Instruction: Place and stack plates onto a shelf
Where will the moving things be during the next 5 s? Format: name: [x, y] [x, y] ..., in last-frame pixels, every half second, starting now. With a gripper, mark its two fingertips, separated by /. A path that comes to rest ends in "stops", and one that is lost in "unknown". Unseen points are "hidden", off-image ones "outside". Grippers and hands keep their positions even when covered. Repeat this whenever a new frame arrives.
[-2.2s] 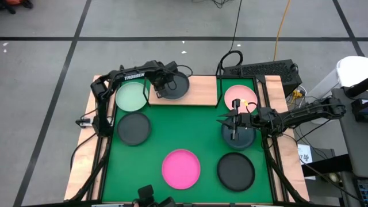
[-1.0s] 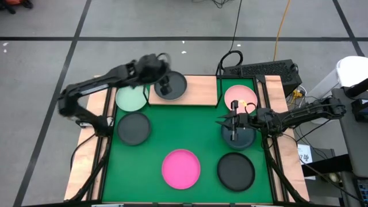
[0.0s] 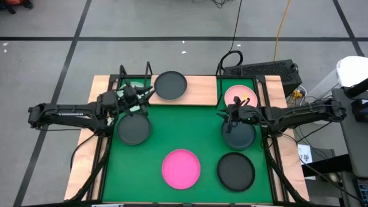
light pink plate: [240, 99] [240, 99] [240, 99] [240, 99] [240, 100] [240, 100] [240, 99] [241, 96] [241, 83] [226, 65] [203, 70]
robot's left gripper: [153, 87]/[155, 91] [153, 86]/[155, 90] [156, 95]/[158, 99] stops
robot's right gripper: [216, 113]/[217, 110] [218, 108]/[219, 106] [225, 108]/[227, 106] [228, 106]/[229, 104] [228, 106]/[230, 104] [228, 106]/[229, 104] [226, 108]/[227, 106] [229, 105]/[229, 105] [233, 93]/[233, 93] [217, 75]/[217, 75] [194, 92]/[194, 92]

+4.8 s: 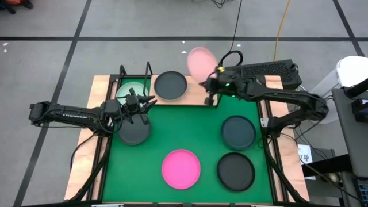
light pink plate: [203, 66] [203, 76] [203, 83] [202, 86] [202, 86] [202, 86] [202, 86] [202, 86] [203, 86] [205, 86] [206, 86]
robot's left gripper: [156, 97]/[157, 101] [155, 97]/[157, 100] [155, 96]/[157, 100] [155, 96]/[157, 100] [155, 96]/[157, 100] [154, 96]/[156, 100] [141, 95]/[144, 97] [136, 86]/[139, 88] [146, 85]/[149, 86] [139, 86]/[143, 88] [138, 110]/[141, 112]
robot's right gripper: [199, 83]/[199, 83] [195, 96]/[195, 96] [200, 97]/[200, 97] [198, 99]/[198, 99] [197, 100]/[198, 98] [195, 103]/[195, 100] [201, 114]/[201, 111] [209, 116]/[209, 113] [212, 116]/[212, 113] stops

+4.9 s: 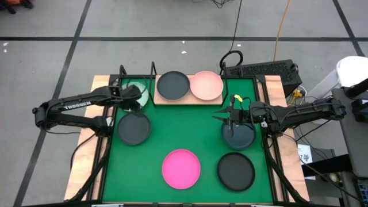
dark gray plate: [134, 128] [134, 128] [134, 128] [134, 128] [134, 129] [139, 133] [158, 122] [178, 96] [200, 76] [206, 76] [206, 77]
robot's left gripper: [136, 105]/[139, 107] [140, 132]/[142, 135] [138, 142]/[139, 146] [140, 142]/[141, 146] [139, 143]/[141, 146] [145, 153]/[145, 153] [158, 141]/[158, 142] [177, 108]/[177, 109] [194, 93]/[194, 94] [200, 93]/[200, 93] [199, 93]/[198, 94]
robot's right gripper: [212, 116]/[212, 113] [212, 116]/[212, 113] [212, 116]/[212, 113] [212, 116]/[212, 113] [212, 116]/[212, 113] [212, 116]/[212, 113] [212, 116]/[212, 113] [212, 116]/[212, 113] [215, 111]/[215, 108] [220, 107]/[221, 104] [220, 107]/[220, 104]

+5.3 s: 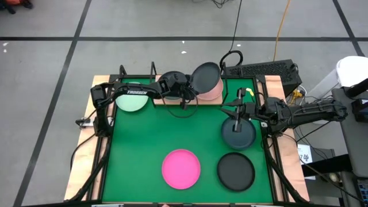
dark blue plate: [239, 133] [239, 133] [239, 133] [239, 133] [239, 133] [239, 133] [238, 133] [238, 132] [238, 132] [232, 125] [206, 114]
robot's left gripper: [199, 93]/[198, 94] [199, 93]/[199, 95] [200, 91]/[200, 95] [195, 87]/[195, 92] [171, 92]/[172, 97] [162, 102]/[164, 107] stops
robot's right gripper: [220, 107]/[220, 104] [220, 107]/[220, 104] [220, 107]/[220, 104] [219, 105]/[219, 102] [214, 112]/[215, 110] [217, 127]/[217, 125] [220, 140]/[220, 137] [222, 142]/[222, 137] [223, 142]/[224, 137] [226, 139]/[226, 139] [207, 132]/[207, 132]

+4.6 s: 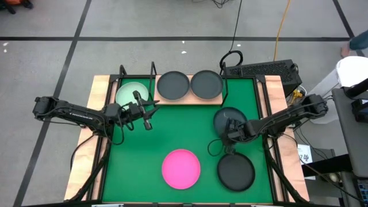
dark blue plate: [231, 124] [201, 108] [184, 83] [175, 80] [174, 83] stops
robot's left gripper: [160, 101]/[162, 106] [160, 101]/[162, 106] [159, 100]/[161, 105] [158, 99]/[160, 104] [158, 99]/[160, 104] [159, 100]/[161, 105] [159, 101]/[161, 105] [155, 102]/[157, 106] [144, 113]/[147, 116] [141, 112]/[144, 116] [138, 106]/[142, 112]
robot's right gripper: [225, 139]/[225, 139] [201, 125]/[201, 125] [180, 97]/[180, 97] [175, 96]/[175, 96] [174, 96]/[174, 95] [175, 99]/[175, 96] [194, 110]/[194, 106] [206, 117]/[207, 113] stops

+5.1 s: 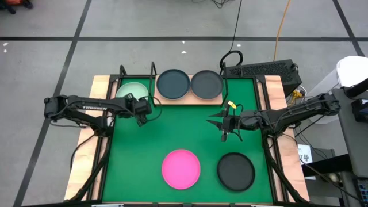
mint green plate: [132, 97] [131, 96] [129, 95] [127, 87] [138, 69] [160, 64] [167, 74] [174, 83] stops
robot's left gripper: [139, 106]/[143, 112] [137, 105]/[141, 111] [136, 108]/[138, 110] [140, 106]/[140, 106] [144, 77]/[144, 77] [169, 84]/[169, 84] [176, 93]/[176, 94] [176, 92]/[177, 96] [178, 95]/[179, 99] [182, 102]/[183, 106] [180, 109]/[181, 113]
robot's right gripper: [207, 120]/[207, 116] [207, 120]/[207, 116] [207, 120]/[207, 116] [207, 120]/[207, 116] [207, 120]/[207, 116] [207, 120]/[207, 116] [207, 118]/[208, 114] [207, 118]/[208, 115] [207, 118]/[208, 115] [217, 132]/[216, 129] [231, 150]/[230, 146]

